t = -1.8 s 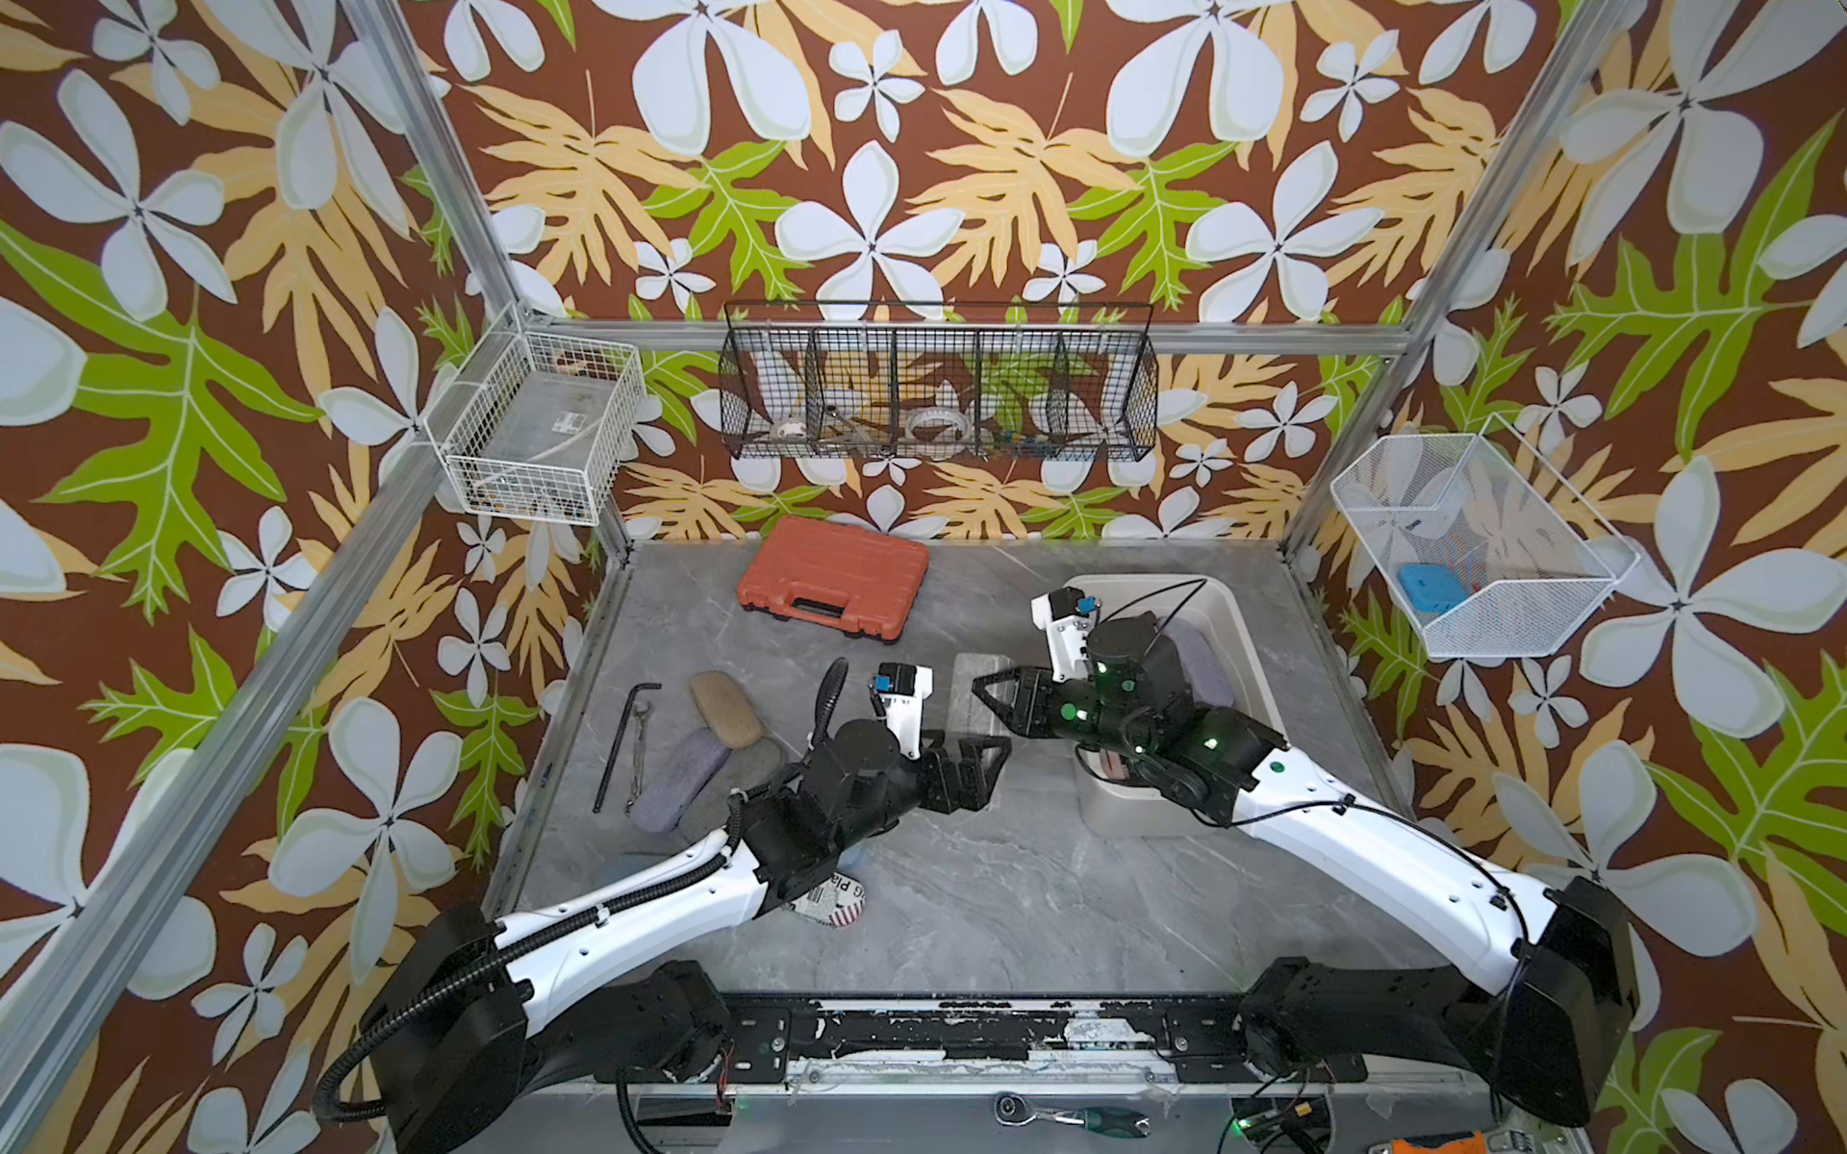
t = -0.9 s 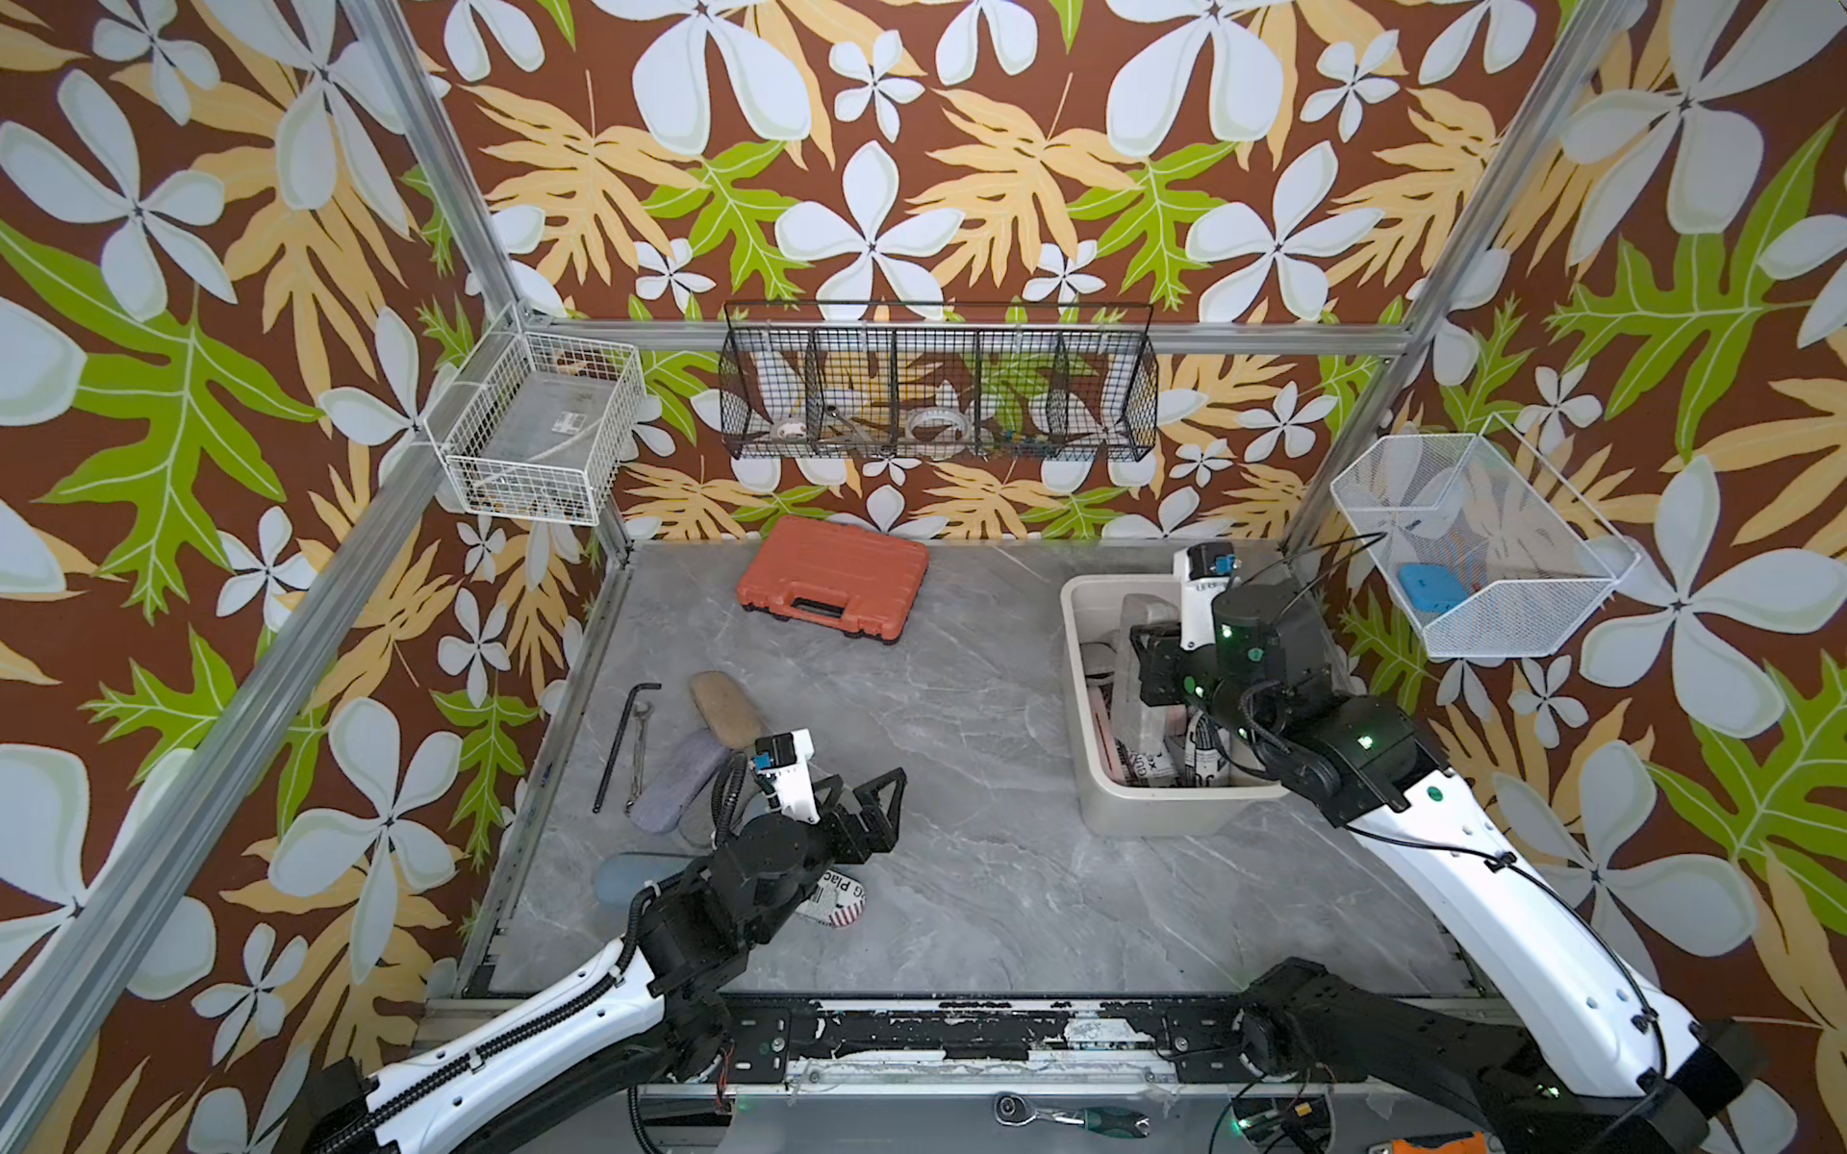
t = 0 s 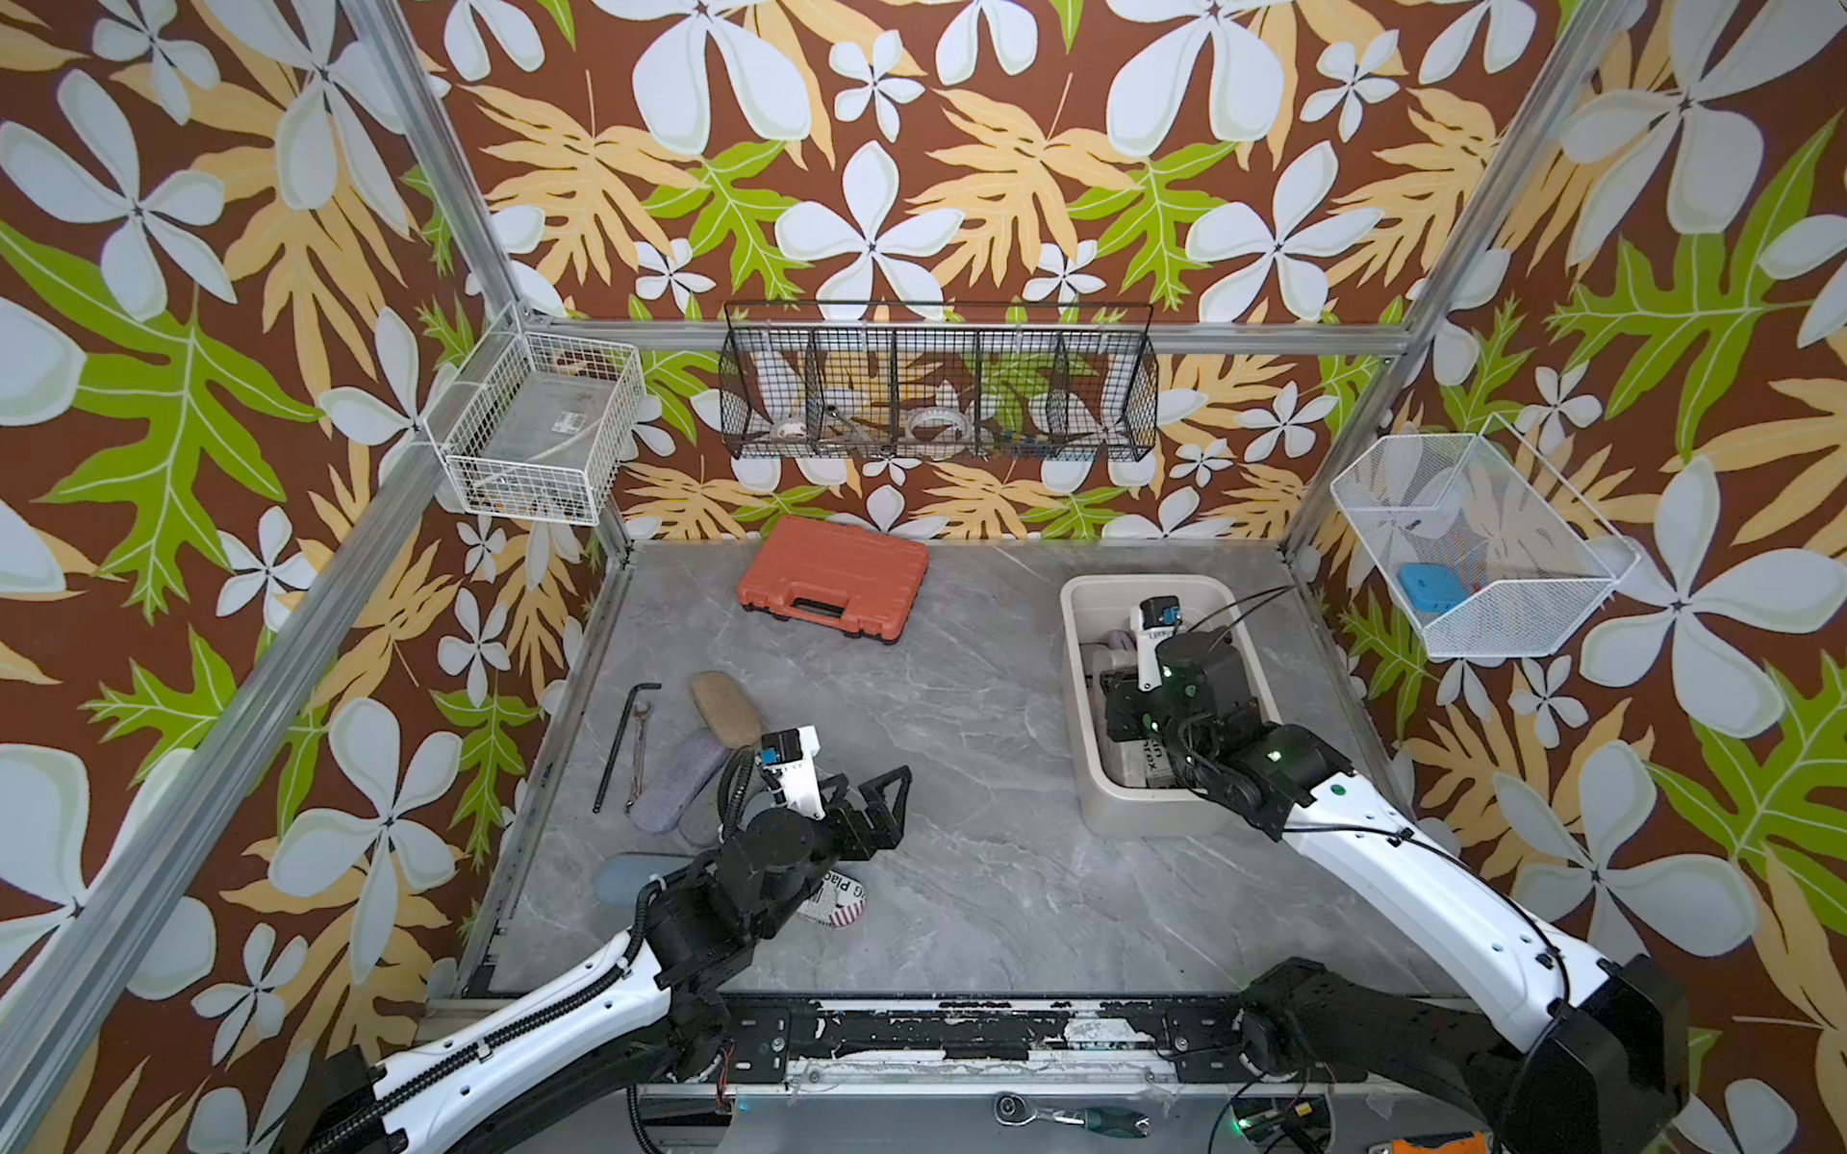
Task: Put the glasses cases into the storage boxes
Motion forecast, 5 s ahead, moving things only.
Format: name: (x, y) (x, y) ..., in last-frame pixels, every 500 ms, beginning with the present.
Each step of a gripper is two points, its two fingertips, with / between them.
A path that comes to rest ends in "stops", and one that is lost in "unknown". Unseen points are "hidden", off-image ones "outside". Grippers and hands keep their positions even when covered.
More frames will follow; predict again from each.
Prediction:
tan glasses case: (727, 710) (727, 710) hidden hidden hidden (727, 710) (727, 710) (731, 706) (754, 694) (855, 673) (966, 712)
robot's left gripper: (847, 778)/(907, 772) (851, 780)/(913, 774) (853, 777)/(914, 769) (785, 804)/(848, 762) (704, 712)/(768, 669) (702, 693)/(767, 673) (700, 721)/(757, 704) (708, 726)/(754, 712) (718, 697)/(763, 681) (841, 713)/(886, 707) (954, 741)/(993, 750)
robot's right gripper: (1102, 682)/(1122, 680) (1140, 704)/(1175, 705) (1130, 716)/(1159, 719) (1132, 688)/(1182, 691) (1114, 697)/(1165, 698) (1107, 703)/(1158, 703) (1103, 709)/(1152, 708) (1107, 708)/(1153, 708) (1113, 705)/(1159, 705) (1100, 688)/(1139, 694) (986, 678)/(1026, 681)

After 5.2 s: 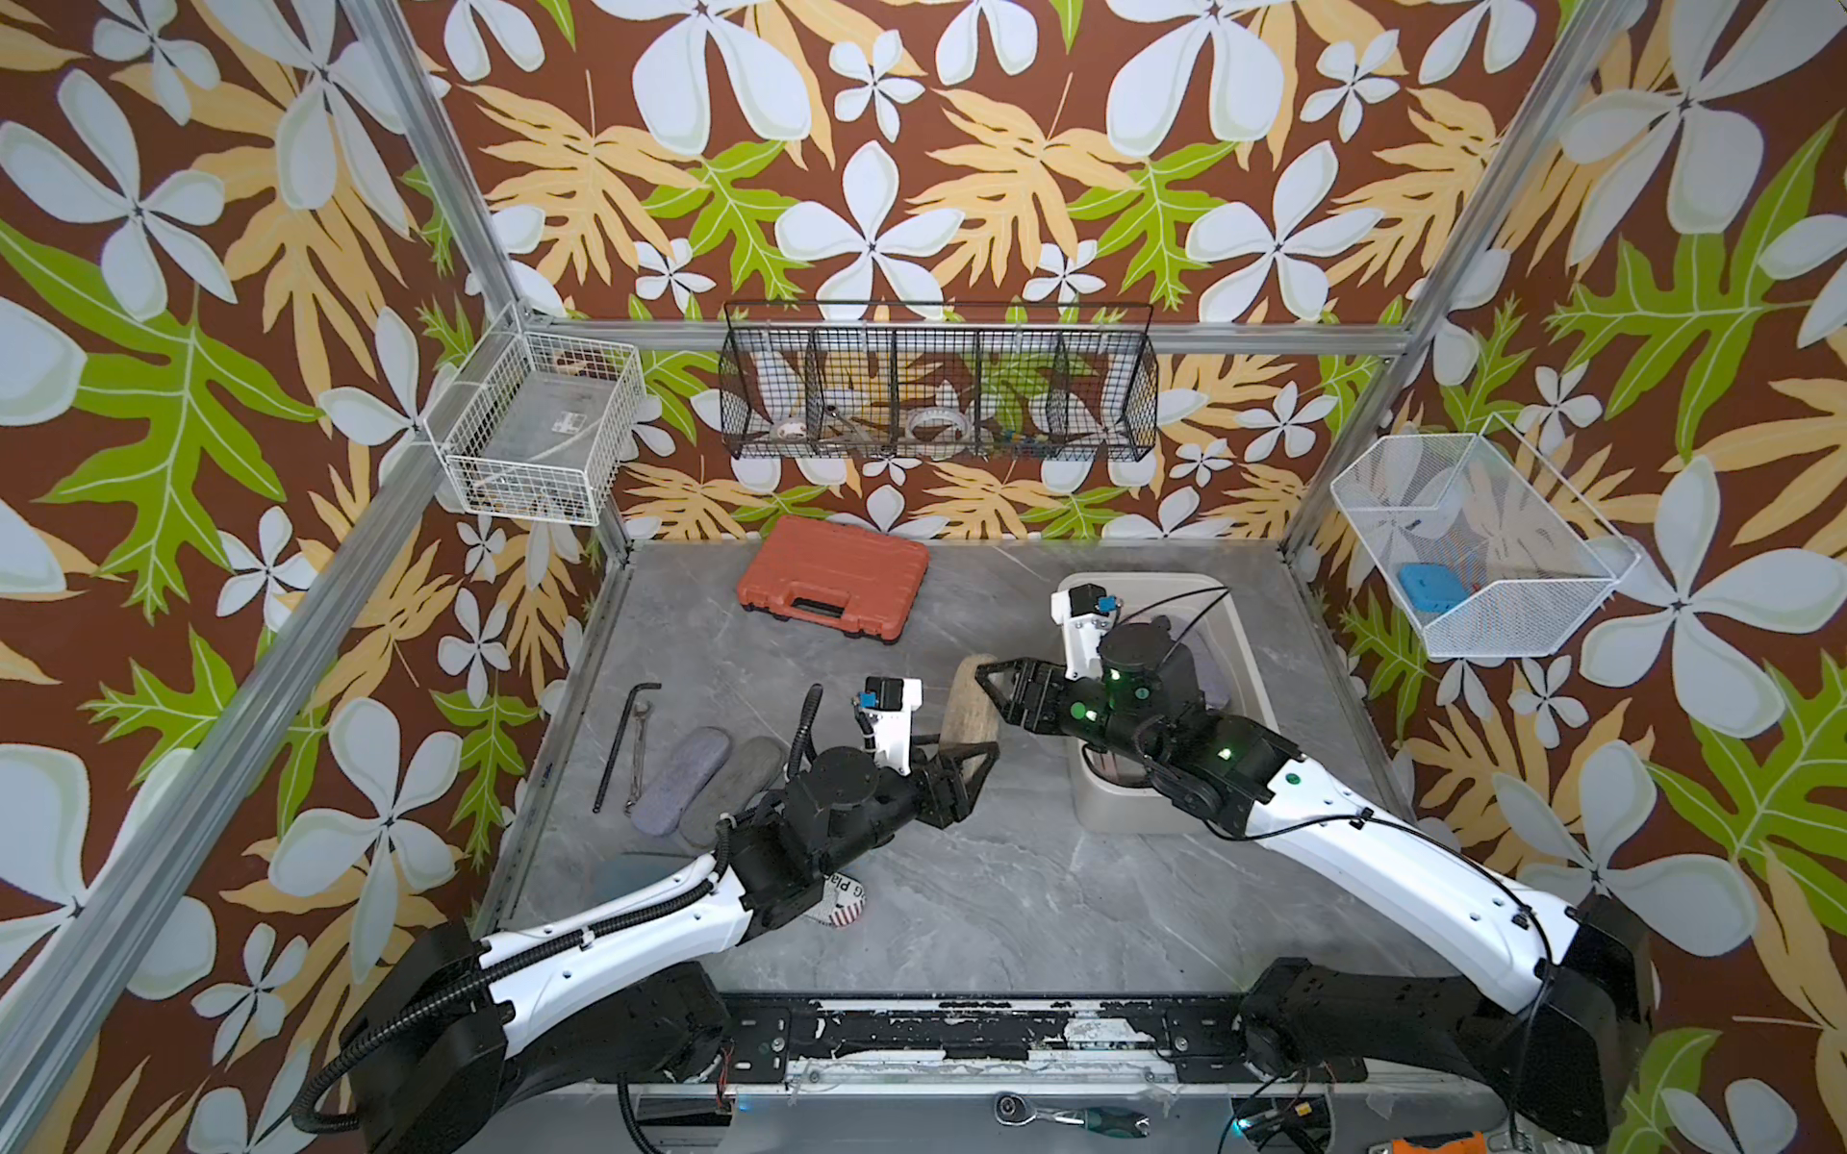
tan glasses case: (970, 710) (970, 707) (1042, 715) (1114, 724) (1186, 733) stops
robot's left gripper: (956, 738)/(995, 747) (955, 738)/(994, 748) (918, 734)/(977, 751) (855, 761)/(913, 772) (854, 769)/(913, 777) (849, 772)/(908, 777) (808, 771)/(875, 756) (789, 761)/(859, 737) (731, 787)/(795, 745) (762, 868)/(821, 818) (756, 918)/(811, 859)
robot's right gripper: (978, 673)/(1012, 678) (964, 679)/(977, 680) (994, 640)/(1007, 640) (1178, 611)/(1195, 614) (1186, 681)/(1207, 683) (1154, 708)/(1194, 710) (1162, 694)/(1183, 695) (1158, 693)/(1186, 695) (1143, 673)/(1204, 677) (1129, 681)/(1190, 681) (1133, 689)/(1194, 688)

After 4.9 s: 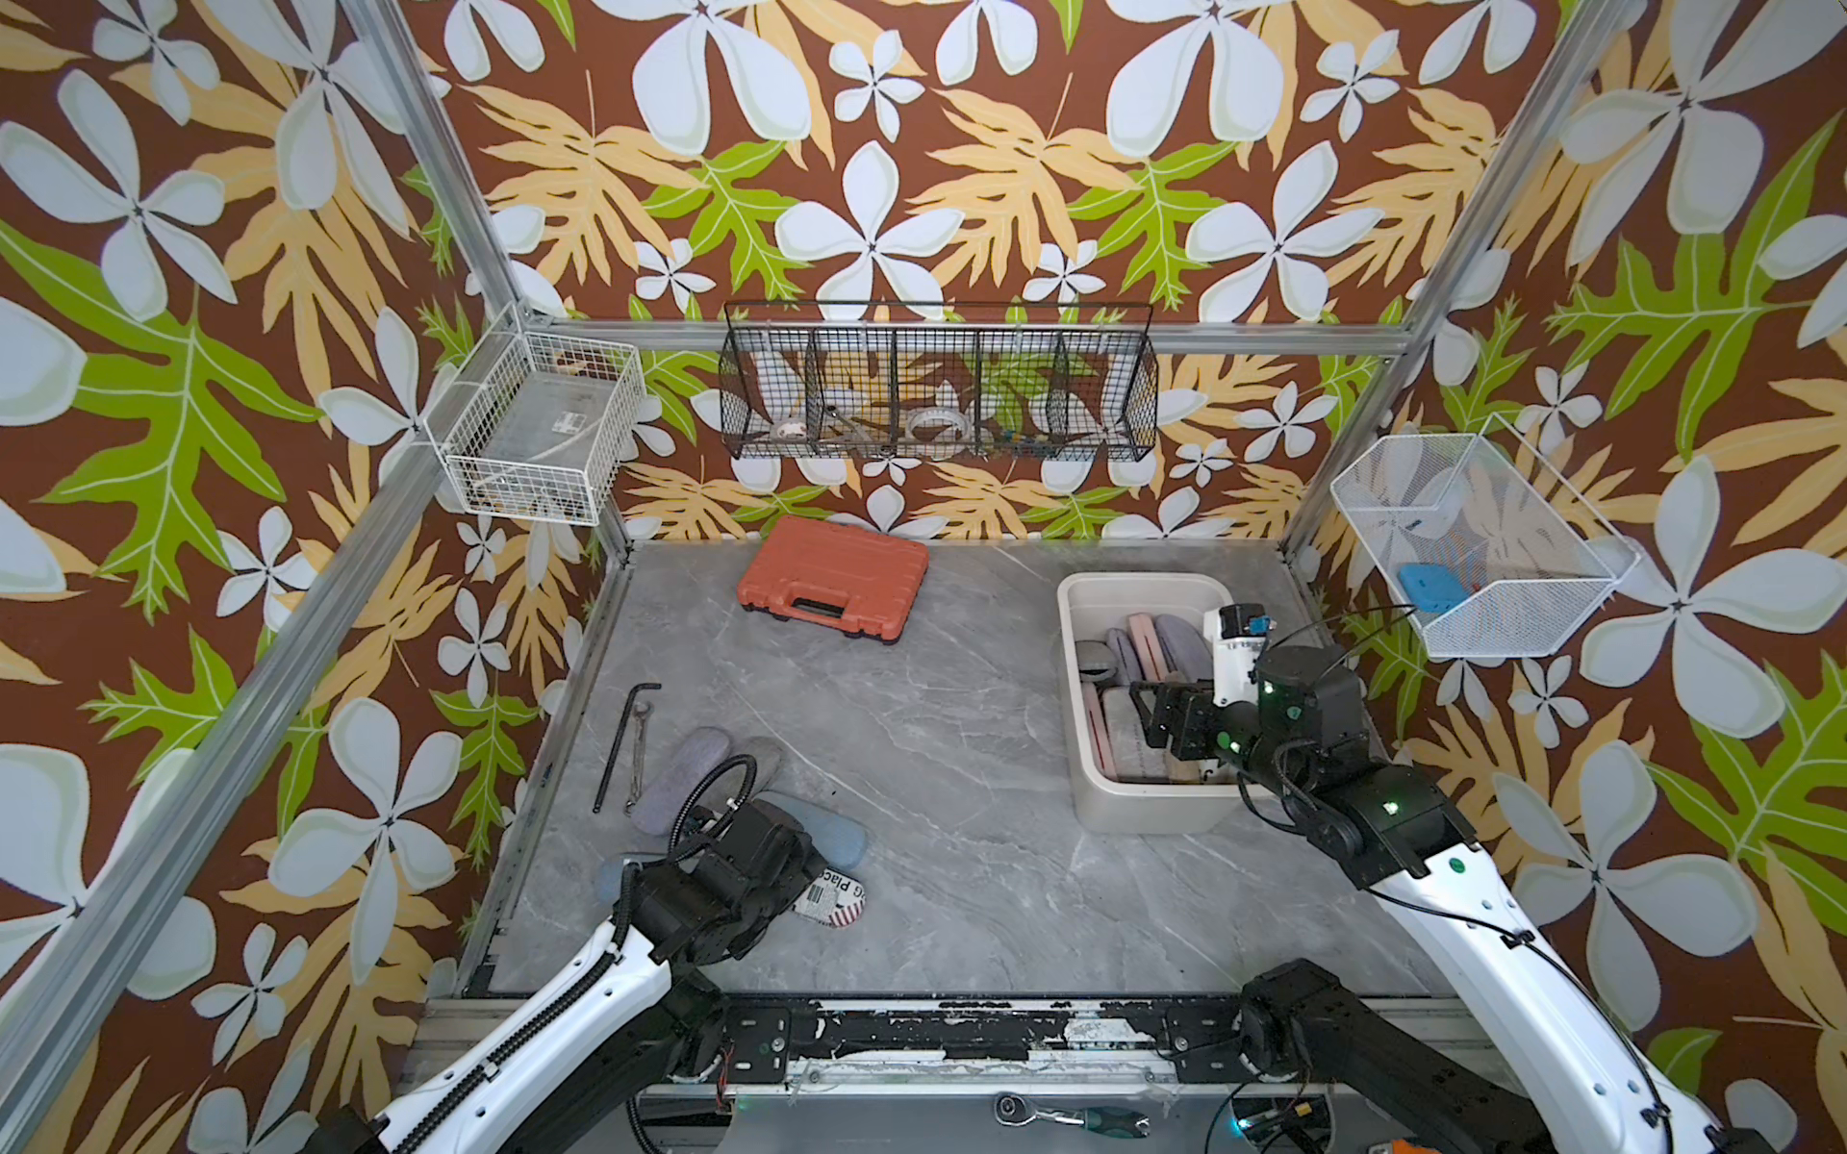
newspaper and flag print glasses case: (799, 883) (805, 879) (850, 850) (866, 837) (858, 837) (850, 837) (872, 790) (900, 736) (929, 702) (943, 683) (997, 659)
light blue glasses case: (805, 828) (815, 820) (873, 786) (902, 770) stops
robot's left gripper: (758, 913)/(813, 854) (771, 896)/(813, 853) (826, 847)/(867, 821) (826, 815)/(892, 802) (801, 860)/(875, 849) (824, 863)/(880, 856) (820, 856)/(864, 852) (865, 786)/(907, 782) (924, 734)/(963, 737) (925, 732)/(963, 736) (885, 735)/(944, 741)
robot's right gripper: (1133, 688)/(1193, 687) (1138, 690)/(1197, 688) (1139, 686)/(1198, 685) (1154, 680)/(1216, 679) (1147, 683)/(1202, 685) (1137, 681)/(1185, 685) (1136, 675)/(1180, 680) (1086, 666)/(1123, 670) (947, 667)/(985, 666) (925, 682)/(939, 682) (956, 626)/(972, 625)

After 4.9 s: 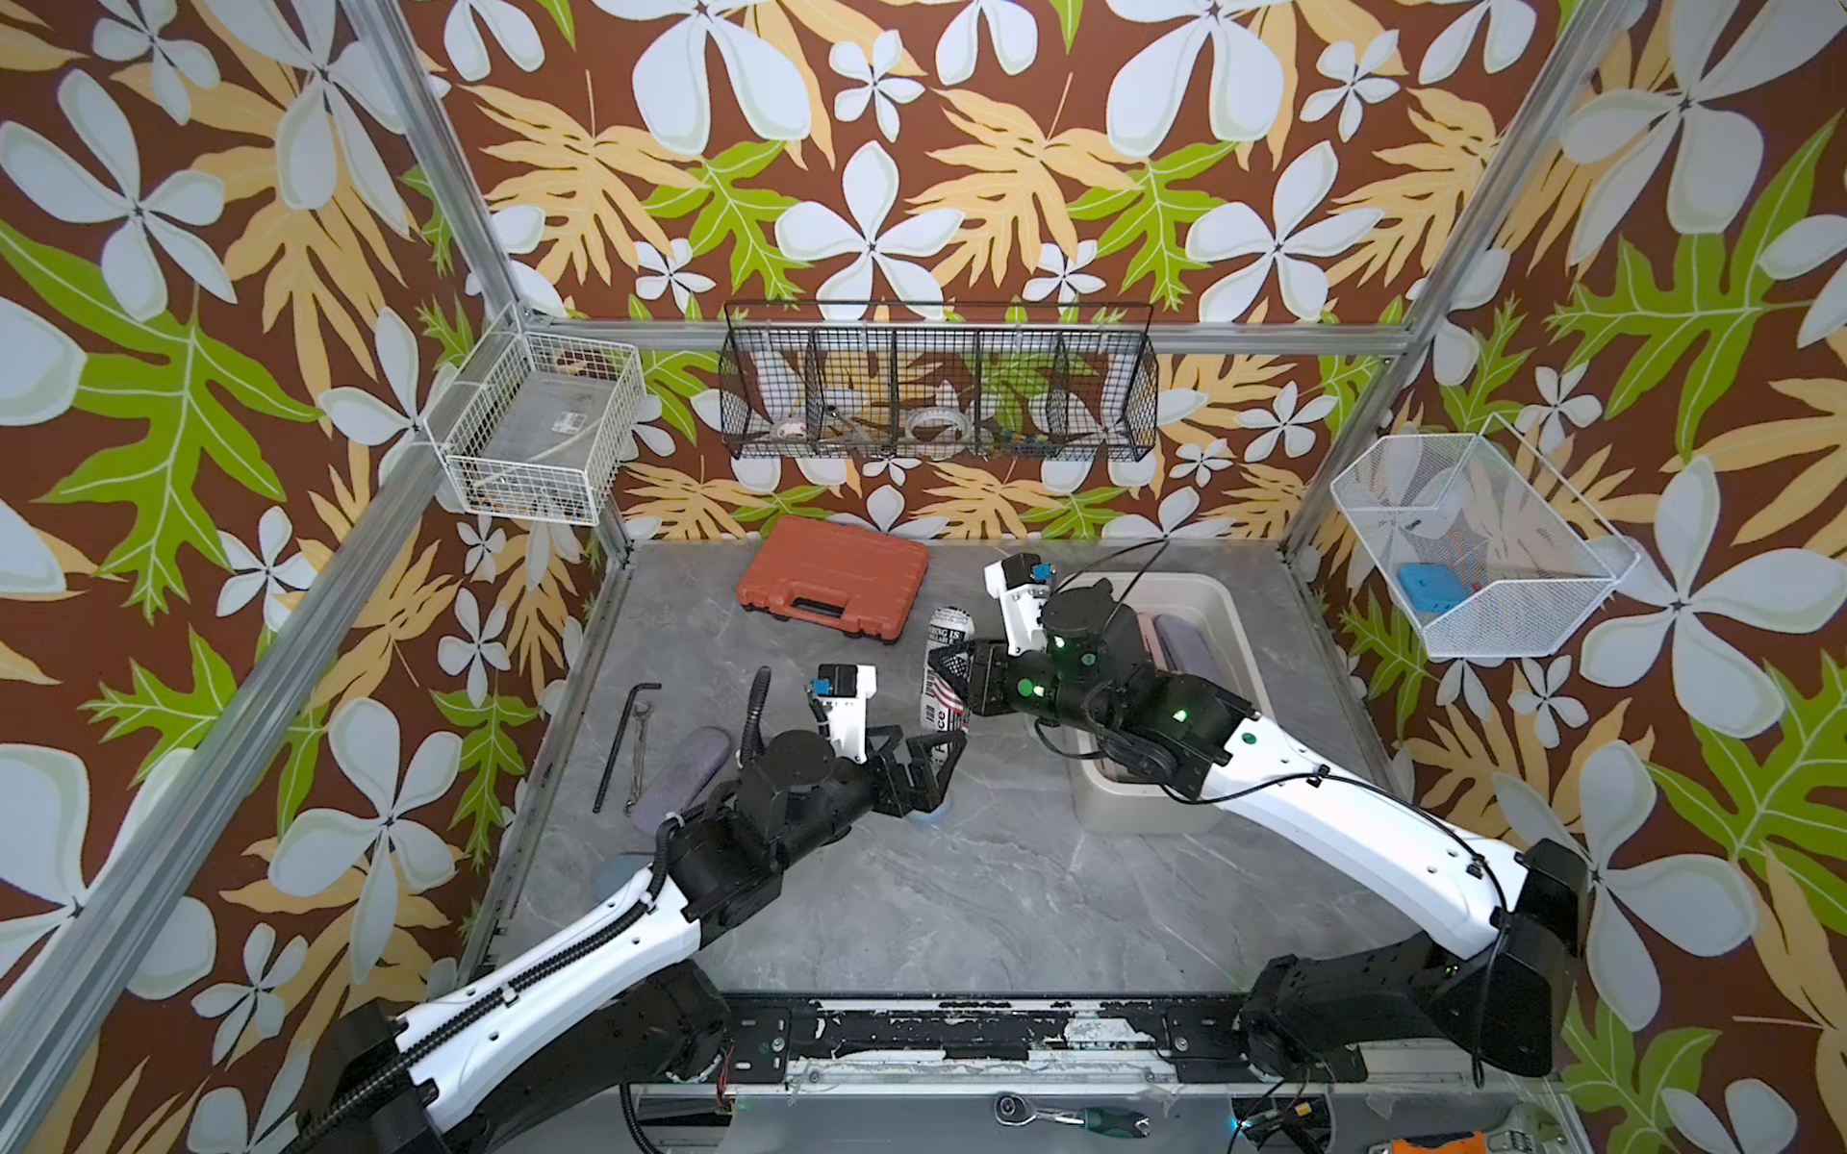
newspaper and flag print glasses case: (947, 672) (1137, 623) (1209, 718) (1213, 728) (1215, 733) (1215, 733) (1215, 733) (1215, 733) (1215, 733) (1215, 733) hidden
light blue glasses case: (909, 767) (909, 767) (909, 767) (909, 767) (909, 767) (909, 767) (909, 770) (907, 774) (922, 756) (957, 722) (975, 709)
robot's left gripper: (902, 730)/(963, 737) (832, 755)/(888, 756) (832, 761)/(890, 756) (836, 763)/(893, 758) (839, 767)/(901, 757) (856, 781)/(927, 762) (886, 797)/(948, 787) (875, 800)/(923, 796) (879, 795)/(925, 793) (946, 750)/(988, 761) (959, 741)/(999, 755)
robot's right gripper: (933, 656)/(948, 656) (1126, 576)/(1146, 577) (1220, 670)/(1242, 671) (1208, 707)/(1244, 707) (1191, 670)/(1245, 673) (1120, 683)/(1185, 681) (1131, 686)/(1202, 684) (1126, 686)/(1193, 683) (1125, 671)/(1186, 668) (1061, 669)/(1100, 673) (1001, 672)/(1033, 673)

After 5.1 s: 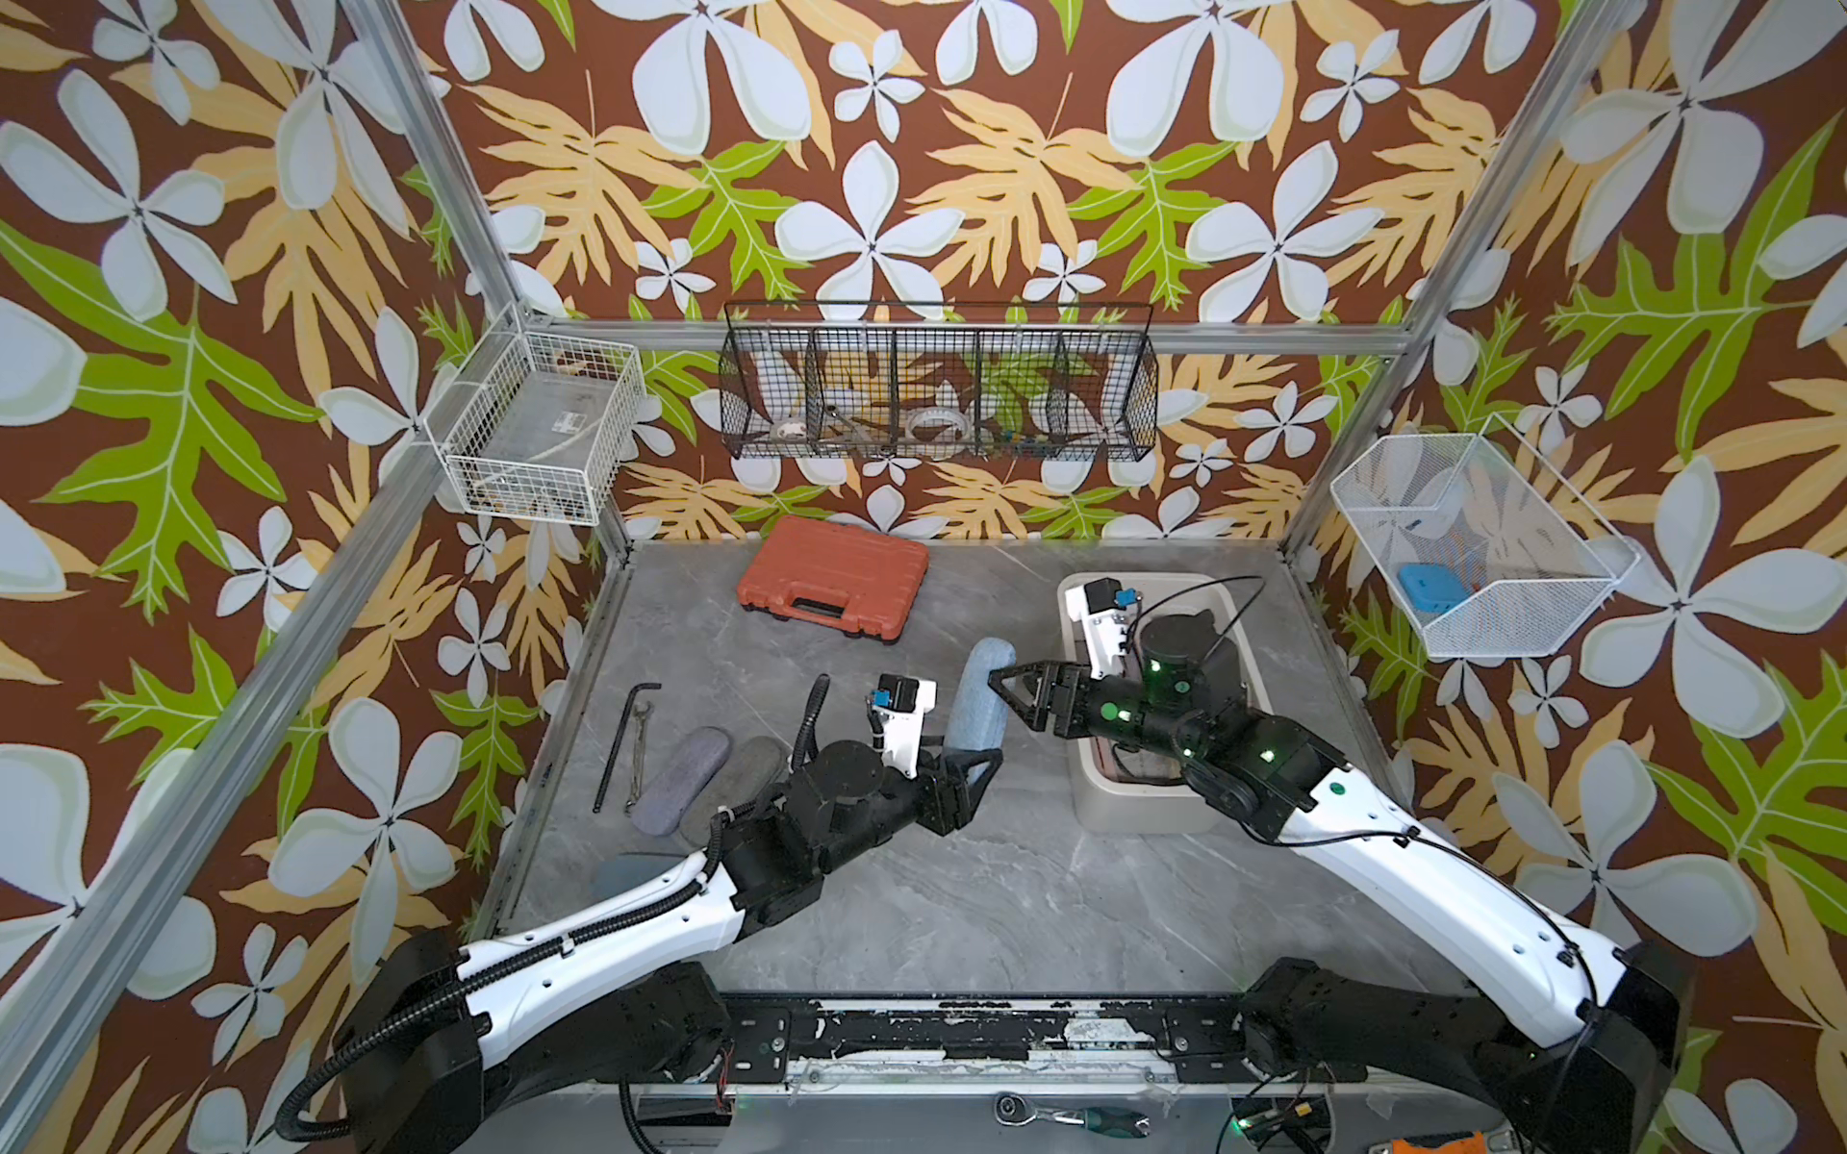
light blue glasses case: (978, 707) (1043, 675) (1108, 643) (1158, 617) (1147, 615) (1136, 613) stops
grey oval glasses case: (733, 790) (733, 790) (733, 790) (733, 790) (733, 790) (733, 790) hidden hidden hidden (797, 773) (805, 765)
robot's left gripper: (959, 740)/(999, 755) (957, 745)/(997, 759) (923, 726)/(990, 744) (872, 738)/(941, 746) (868, 740)/(936, 743) (843, 738)/(912, 736) (791, 739)/(861, 725) (691, 746)/(758, 699) (703, 796)/(760, 747) (767, 791)/(817, 753) (763, 781)/(820, 746)
robot's right gripper: (991, 678)/(1023, 679) (969, 689)/(989, 690) (1001, 642)/(1019, 642) (1163, 586)/(1178, 595) (1173, 597)/(1178, 614) (1193, 582)/(1202, 622) (1191, 601)/(1215, 634) (1158, 651)/(1202, 673) (1145, 666)/(1191, 683) stops

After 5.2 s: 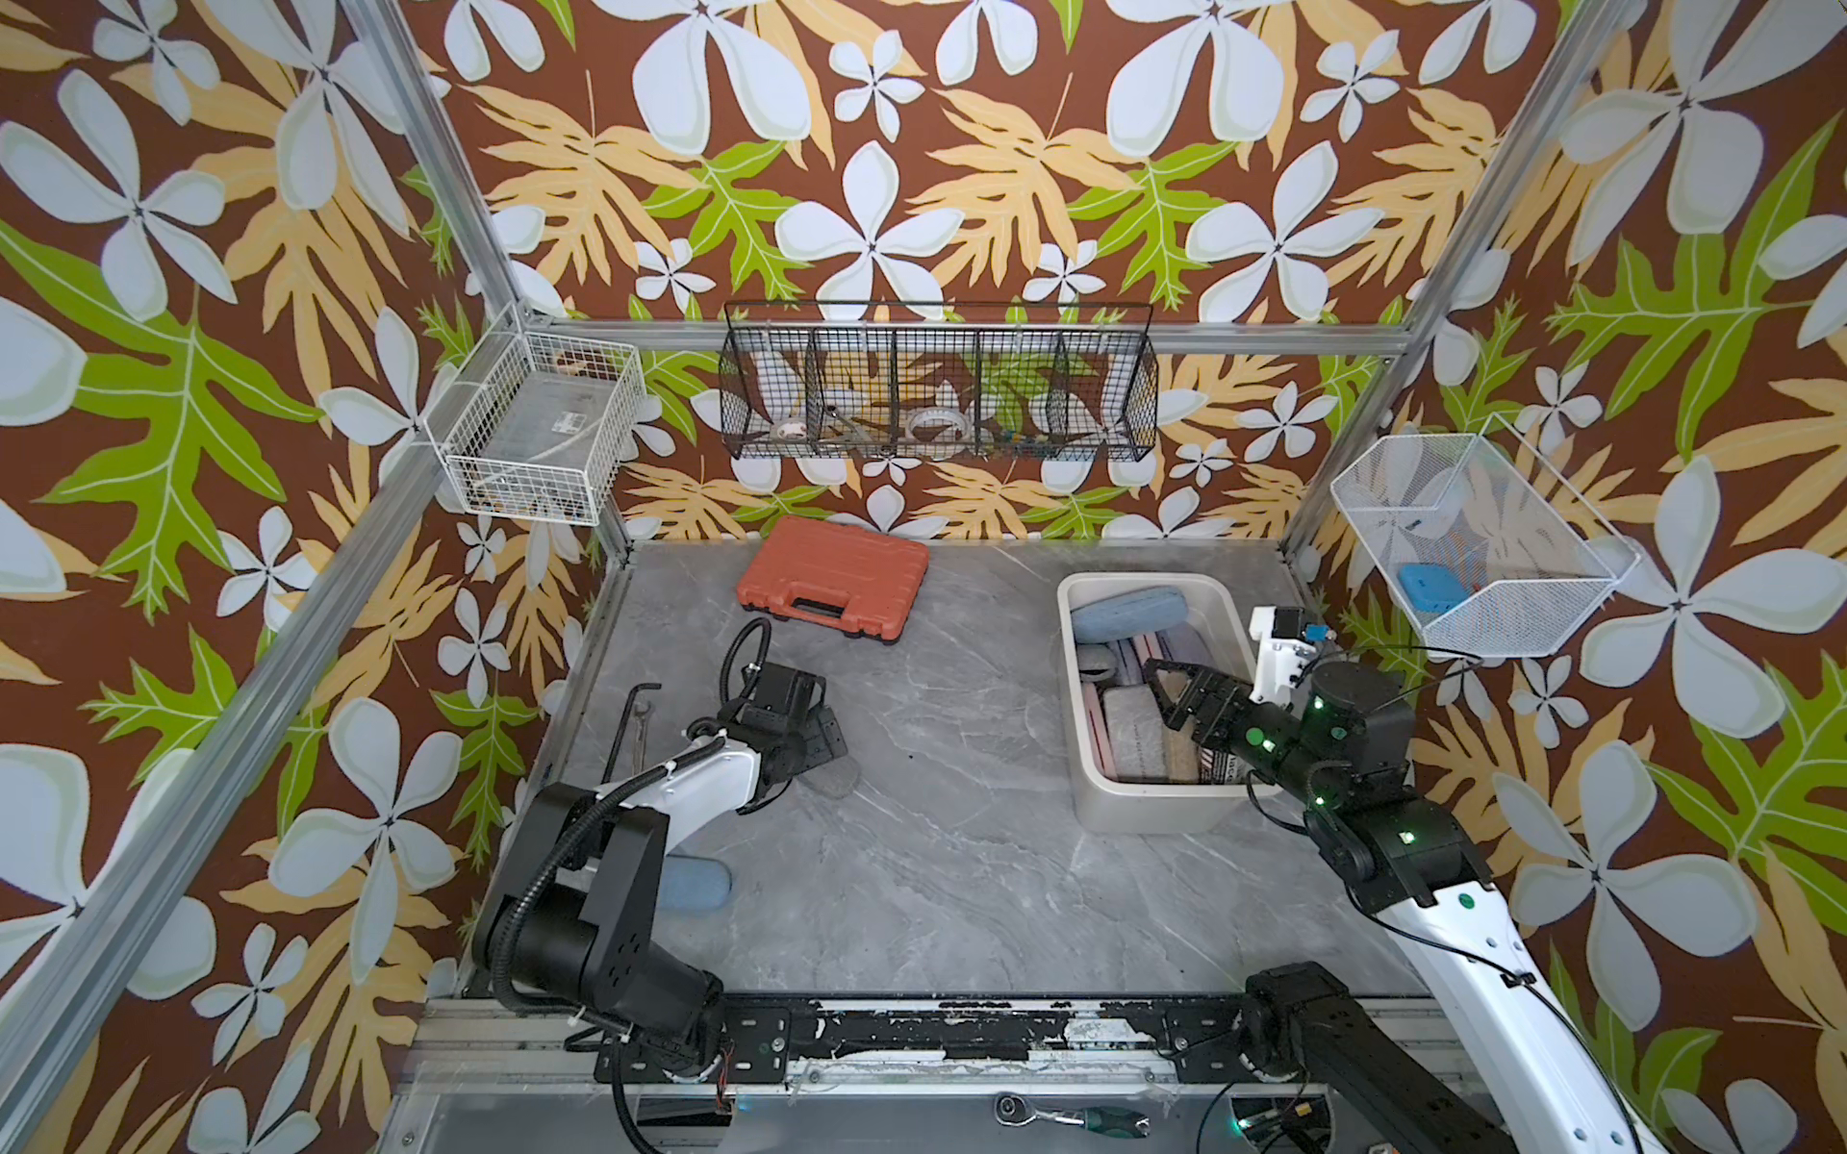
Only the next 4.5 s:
grey oval glasses case: (811, 759) (822, 750) (831, 744) (828, 747) (935, 707) (973, 701) (1025, 676) (1076, 652) (1108, 705) (1114, 722)
robot's left gripper: (770, 759)/(831, 734) (789, 734)/(854, 722) (790, 772)/(838, 764) (796, 763)/(840, 754) (908, 738)/(951, 743) (951, 738)/(991, 750) (922, 740)/(986, 759) (840, 737)/(906, 746) (832, 748)/(900, 752) (809, 744)/(880, 737)
robot's right gripper: (1147, 665)/(1192, 680) (1144, 663)/(1191, 677) (1139, 666)/(1182, 678) (1142, 665)/(1180, 679) (1025, 681)/(1064, 685) (959, 678)/(993, 681) (963, 676)/(978, 678) (1082, 601)/(1100, 603) (1115, 650)/(1133, 650) (1100, 688)/(1143, 688)

